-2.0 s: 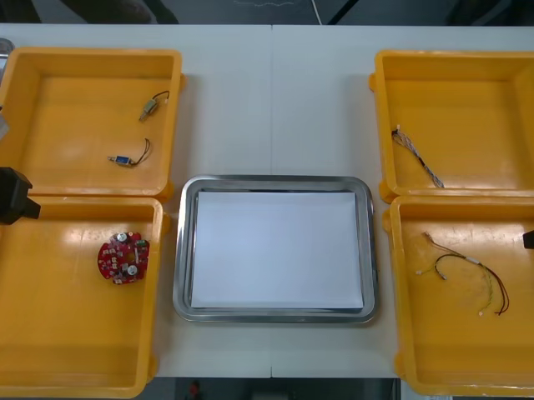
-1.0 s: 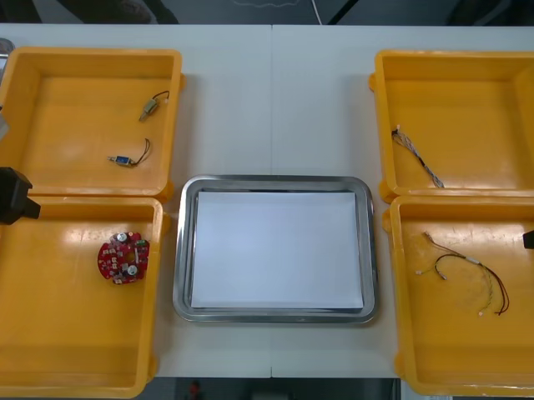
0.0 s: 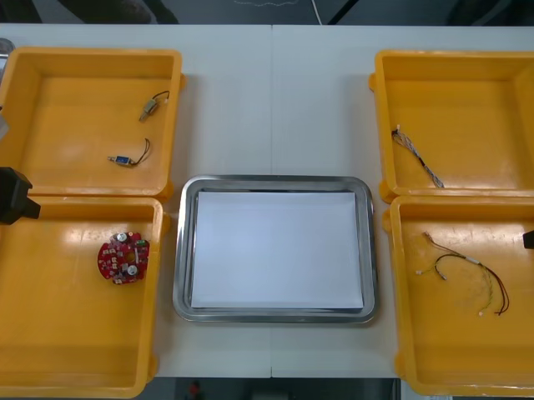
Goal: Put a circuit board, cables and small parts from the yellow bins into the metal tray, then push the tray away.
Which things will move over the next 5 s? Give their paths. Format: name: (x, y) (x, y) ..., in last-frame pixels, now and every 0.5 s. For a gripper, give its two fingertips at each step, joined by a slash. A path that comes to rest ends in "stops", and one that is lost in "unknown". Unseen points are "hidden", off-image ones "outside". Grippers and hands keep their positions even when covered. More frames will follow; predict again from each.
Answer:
robot's left gripper: (35, 214)/(0, 214) (35, 214)/(0, 214) (35, 214)/(0, 214) (40, 225)/(7, 225) (60, 220)/(32, 214) (83, 230)/(60, 215) (91, 250)/(80, 223) (124, 277)/(113, 251) (131, 282)/(127, 254) (133, 283)/(130, 256) (136, 286)/(133, 259)
robot's right gripper: (525, 242)/outside (525, 242)/outside (525, 242)/outside (525, 242)/outside (522, 245)/outside (514, 236)/outside (498, 252)/(520, 236) (481, 262)/(500, 247) (468, 274)/(487, 259) (472, 269)/(480, 263) (483, 266)/(483, 266)

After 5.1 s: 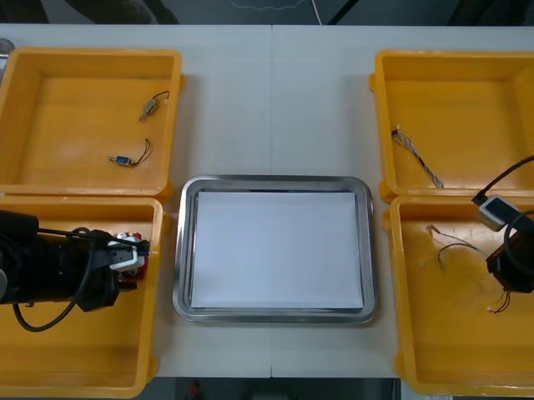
red circuit board: (124, 258) (124, 256) (124, 253) (96, 232) (93, 241) (128, 254) (173, 261) (219, 269) (220, 274) stops
red, black and yellow cable: (476, 262) (494, 240) (512, 218) (515, 211) (510, 212) (505, 213) (503, 213) (501, 213) (500, 214) (487, 218) (456, 227)
robot's left gripper: (137, 286)/(134, 259) (140, 276)/(139, 268) (141, 278)/(140, 270) (104, 247)/(103, 239) (108, 251)/(106, 242) (144, 257)/(140, 248) (209, 266)/(202, 260) (240, 273)/(234, 267) (242, 279)/(236, 273) (252, 286)/(232, 267) (243, 260)/(221, 243)
robot's right gripper: (490, 260)/(490, 260) (529, 249)/(529, 249) outside outside outside (528, 214)/(528, 213) (527, 214)/(528, 213) (526, 215)/(526, 214) (525, 215)/(526, 215) (524, 216)/(525, 216) (513, 216)/(513, 216)

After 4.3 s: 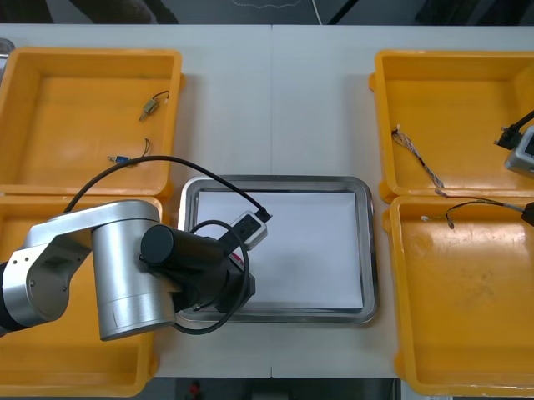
red, black and yellow cable: (500, 214) (469, 223) (438, 233) (385, 242) (331, 266) (318, 279) (306, 283) (301, 284) stops
blue solenoid with wires: (127, 158) hidden hidden (127, 158) (127, 158) (127, 158) (127, 158) (130, 159) (128, 157) (124, 137) (172, 164)
robot's left gripper: (246, 282)/(235, 271) (252, 283)/(232, 264) (208, 212)/(181, 199) (142, 159)/(112, 156) (124, 134)/(97, 145) (119, 148)/(97, 163) (132, 151)/(111, 166) (138, 159)/(118, 173) (134, 161)/(127, 166) (120, 136)/(112, 141) (175, 157)/(165, 159)
robot's right gripper: (525, 216)/(525, 215) (523, 217)/(523, 217) (475, 216)/(475, 216) (395, 227)/(395, 227) (341, 249)/(341, 248) (324, 265)/(324, 264) (312, 275)/(312, 274) (312, 286)/(310, 258) (315, 258)/(314, 228) (327, 230)/(329, 199) (351, 155)/(365, 126)

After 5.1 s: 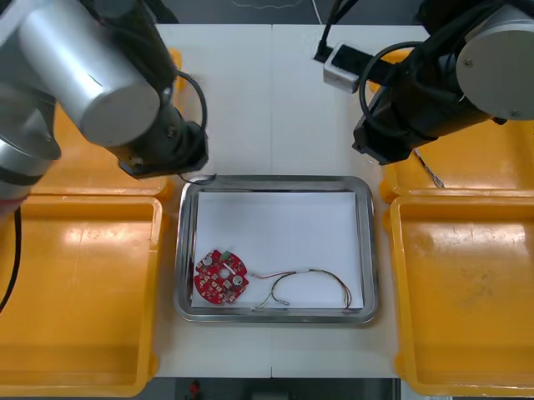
blue solenoid with wires: (184, 173) hidden hidden (224, 215) stops
grey twisted cable: (416, 156) (416, 156) (416, 156) (416, 156) (416, 156) (416, 156) (419, 154) (424, 151) (430, 145) (442, 129) (407, 144)
robot's left gripper: (189, 171)/(180, 172) (223, 212)/(214, 212) (235, 214)/(210, 215) (239, 206)/(210, 207) (174, 139)/(144, 140) (134, 105)/(107, 107) (126, 97)/(104, 90) (135, 98)/(115, 91) (157, 113)/(138, 105) (168, 117)/(148, 108) (160, 113)/(154, 110)
robot's right gripper: (360, 146)/(377, 119) (415, 112)/(443, 96) (448, 135)/(476, 127) (447, 144)/(471, 135) (435, 148)/(456, 136) (417, 158)/(437, 147) (415, 172)/(434, 160) (426, 166)/(426, 165) (437, 155)/(438, 155) (460, 139)/(460, 139) (417, 125)/(417, 125)

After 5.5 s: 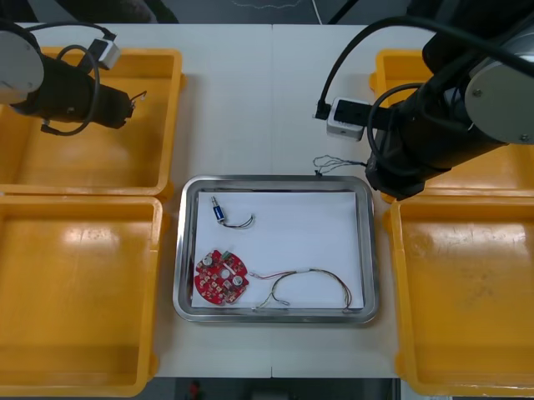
yellow solenoid with wires: (129, 106) (118, 110) (118, 126) (120, 135) (121, 136) (143, 144) (173, 159) hidden hidden hidden (243, 215)
grey twisted cable: (360, 167) (319, 198) (303, 218) (300, 223) stops
robot's left gripper: (132, 114)/(127, 112) (115, 119)/(109, 116) (109, 138)/(102, 136) (113, 149)/(106, 147) (113, 149)/(106, 147) (130, 149)/(122, 148) (203, 188)/(195, 187) (242, 215)/(234, 215) (251, 219)/(234, 218) (251, 218)/(224, 217) (205, 182)/(175, 184)
robot's right gripper: (371, 169)/(371, 169) (329, 198)/(329, 198) (307, 220)/(307, 219) (308, 229)/(310, 215) (310, 237)/(312, 211) (317, 214)/(322, 184) (372, 176)/(393, 151) (452, 199)/(481, 188) (517, 226)/outside (522, 238)/outside (521, 238)/outside

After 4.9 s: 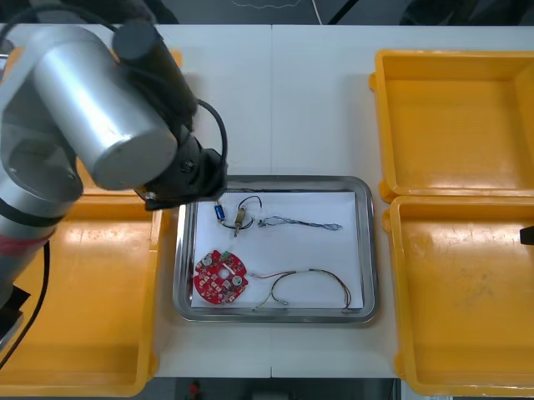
red circuit board: (221, 277) (221, 277) (221, 277) (221, 277) (221, 277) (221, 277) (221, 275) (220, 272) (219, 268) (214, 254) (214, 224)
red, black and yellow cable: (301, 284) (301, 284) (301, 284) (301, 284) (301, 284) (301, 284) (301, 283) (300, 281) (299, 278) (293, 264) (290, 234)
blue solenoid with wires: (226, 215) (226, 215) (226, 215) (226, 215) (226, 215) (226, 215) (226, 213) (226, 210) (226, 207) (221, 194) (221, 168)
yellow solenoid with wires: (243, 215) (243, 215) (243, 215) (243, 215) (243, 215) (243, 215) (243, 213) (243, 210) (243, 208) (238, 194) (238, 168)
grey twisted cable: (300, 223) (300, 223) (300, 223) (300, 223) (300, 223) (300, 223) (299, 221) (299, 219) (299, 217) (294, 203) (291, 176)
metal tray lined with white paper: (276, 248) (276, 248) (276, 248) (276, 248) (276, 248) (276, 248) (276, 247) (275, 244) (275, 242) (270, 227) (269, 198)
robot's left gripper: (217, 194)/(187, 197) (137, 171)/(106, 170) (54, 189)/(21, 189) (30, 223)/outside (30, 232)/outside stops
robot's right gripper: (522, 238)/outside (479, 231)/(511, 227) (391, 241)/(416, 224) (322, 276)/(335, 246) (285, 309)/(288, 277) (277, 331)/(278, 299) (278, 329)/(279, 299) (280, 331)/(281, 301) (277, 313)/(277, 305) (271, 296)/(271, 288) (270, 263)/(271, 255)

